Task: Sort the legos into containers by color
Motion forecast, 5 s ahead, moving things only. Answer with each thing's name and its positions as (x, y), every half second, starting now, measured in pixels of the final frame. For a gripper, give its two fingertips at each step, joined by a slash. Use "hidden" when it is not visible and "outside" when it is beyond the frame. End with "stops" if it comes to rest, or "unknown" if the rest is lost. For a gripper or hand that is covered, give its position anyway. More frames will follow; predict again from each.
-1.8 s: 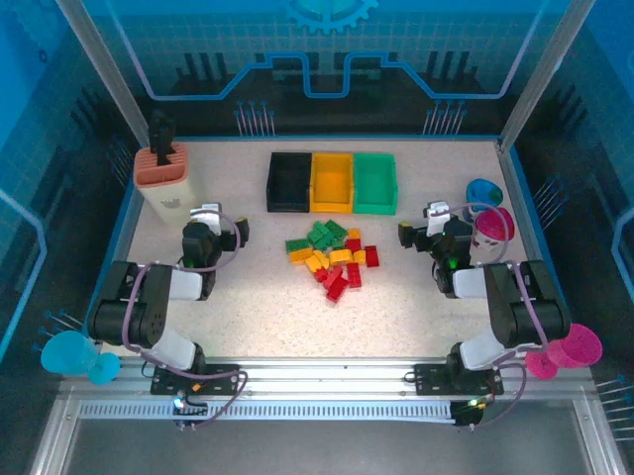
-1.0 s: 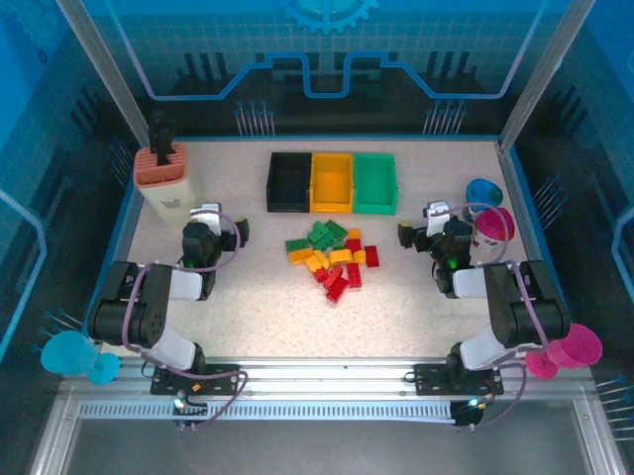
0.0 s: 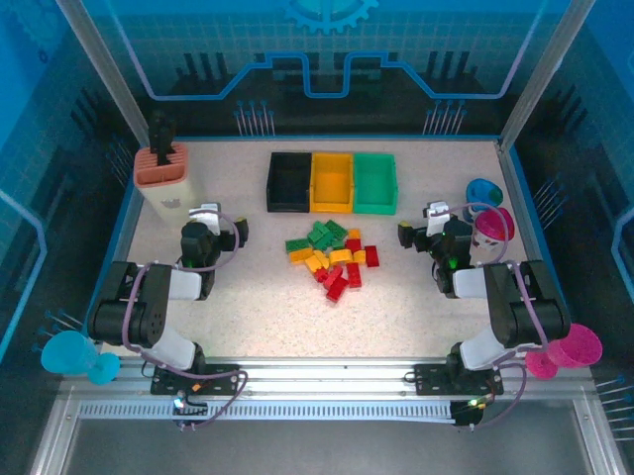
small yellow lego brick: (360, 256) (360, 256) (360, 256) (360, 256) (360, 256) (360, 256) (360, 256) (359, 255) (359, 250) (359, 245) (359, 243)
robot's left gripper: (207, 220)/(239, 219) (207, 183)/(241, 174) (268, 235)/(300, 236) (278, 259)/(305, 262) (291, 270)/(315, 274) (294, 274)/(317, 279) (293, 272)/(316, 276) (284, 269)/(307, 271) (276, 267)/(301, 268) (272, 267)/(296, 267) (270, 268)/(295, 268)
robot's right gripper: (405, 223)/(437, 216) (419, 193)/(453, 196) (385, 231)/(415, 229) (357, 249)/(382, 241) (365, 257)/(389, 250) (368, 263)/(388, 258) (367, 265)/(386, 261) (369, 264)/(383, 262) (371, 257)/(390, 255) (371, 245)/(392, 245) (372, 244)/(392, 244)

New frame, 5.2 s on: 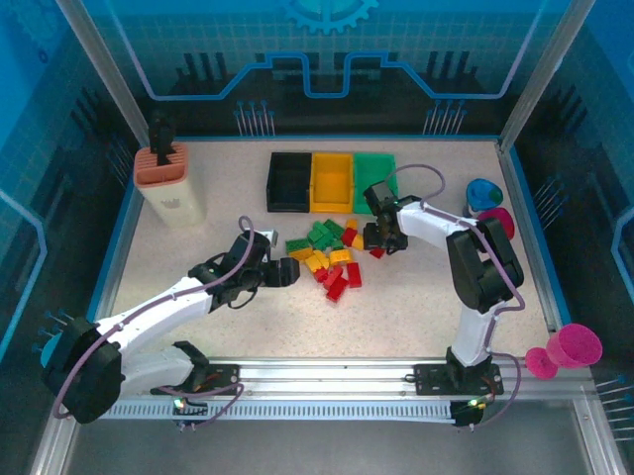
long red lego brick: (375, 249) (379, 251) hidden hidden (286, 183) (284, 186) (289, 188) stops
robot's left gripper: (270, 268)/(295, 268) (269, 270)/(293, 269) (263, 266)/(288, 266) (256, 265)/(280, 264) (250, 267)/(273, 266) (247, 268)/(271, 267) (247, 266)/(270, 265) (273, 273)/(296, 278) (312, 287)/(334, 296) (325, 291)/(345, 300) (327, 290)/(344, 298)
robot's right gripper: (372, 245)/(392, 245) (377, 254)/(392, 254) (370, 238)/(380, 237) (317, 194)/(326, 192) (289, 187)/(297, 185) (283, 191)/(292, 190) (278, 182)/(294, 179) (295, 187)/(314, 183) (359, 212)/(382, 211) (376, 227)/(398, 228) (378, 227)/(400, 228)

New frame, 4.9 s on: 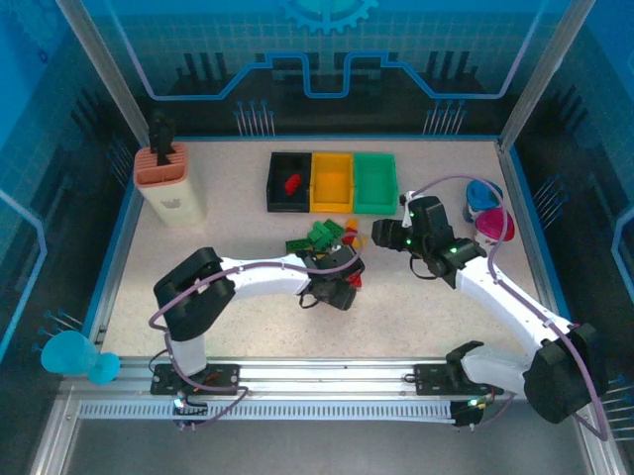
robot's left gripper: (326, 290)/(344, 299) (326, 291)/(340, 299) (329, 285)/(339, 290) (315, 243)/(326, 247) (289, 206)/(300, 206) (284, 186)/(295, 185) (285, 187)/(297, 186) (274, 188)/(301, 184) (274, 226)/(301, 227) (263, 254)/(288, 254) (260, 258)/(284, 258)
robot's right gripper: (378, 227)/(399, 229) (381, 227)/(402, 229) (386, 231)/(407, 233) (392, 235)/(412, 238) (392, 242)/(412, 245) (390, 247)/(409, 250) (388, 249)/(407, 252) (383, 252)/(403, 254) (358, 270)/(379, 267) (344, 274)/(364, 270) (349, 277)/(363, 274)

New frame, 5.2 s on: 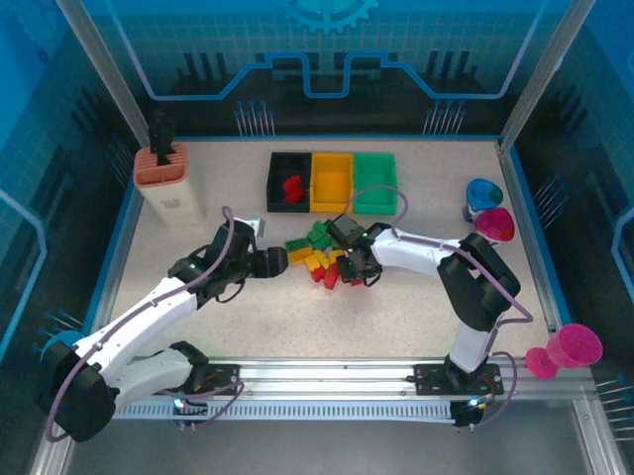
long red lego brick: (354, 273) hidden hidden hidden hidden hidden hidden hidden (283, 177) stops
robot's left gripper: (259, 257)/(283, 257) (253, 259)/(276, 259) (253, 265)/(275, 265) (254, 264)/(276, 266) (254, 263)/(276, 265) (250, 258)/(273, 260) (277, 266)/(300, 272) (315, 281)/(336, 290) (324, 278)/(343, 287) (325, 278)/(343, 286) (329, 281)/(339, 286)
robot's right gripper: (349, 275)/(360, 272) (331, 244)/(342, 241) (294, 208)/(306, 204) (287, 193)/(297, 191) (279, 185)/(290, 183) (276, 187)/(289, 185) (291, 160)/(311, 156) (348, 196)/(369, 194) (365, 213)/(385, 213) (374, 217)/(395, 218) (377, 218)/(397, 219)

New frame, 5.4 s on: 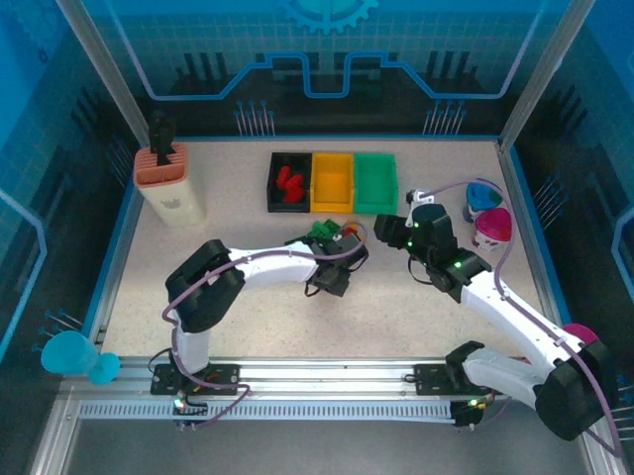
long red lego brick: hidden (306, 211) hidden (291, 189) stops
robot's left gripper: (328, 281)/(335, 285) (315, 236)/(323, 238) (287, 197)/(295, 197) (279, 183)/(287, 182) (268, 185)/(291, 184) (287, 222)/(310, 226) (303, 271)/(324, 277) (303, 282)/(323, 289) (311, 277)/(332, 284) (322, 281)/(342, 288) (324, 268)/(344, 276)
robot's right gripper: (381, 218)/(401, 220) (390, 230)/(409, 233) (392, 241)/(411, 244) (394, 245)/(413, 249) stops

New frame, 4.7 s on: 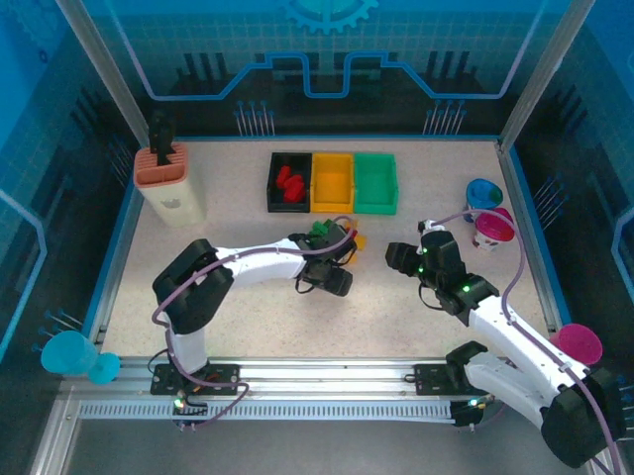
robot's left gripper: (321, 279)/(342, 287) (324, 268)/(343, 277) (325, 271)/(344, 279) (322, 266)/(343, 273) (328, 267)/(346, 273) (329, 270)/(339, 273) (313, 225)/(324, 227) (277, 192)/(288, 190) (274, 177)/(286, 176) (259, 177)/(285, 174) (255, 209)/(282, 207)
robot's right gripper: (392, 247)/(411, 251) (393, 247)/(412, 251) (394, 249)/(413, 253) (395, 248)/(414, 252) (396, 250)/(415, 254) (397, 250)/(416, 254) (397, 250)/(416, 254) (398, 252)/(417, 256) (398, 254)/(416, 258) (394, 256)/(413, 260) (365, 226)/(385, 229)

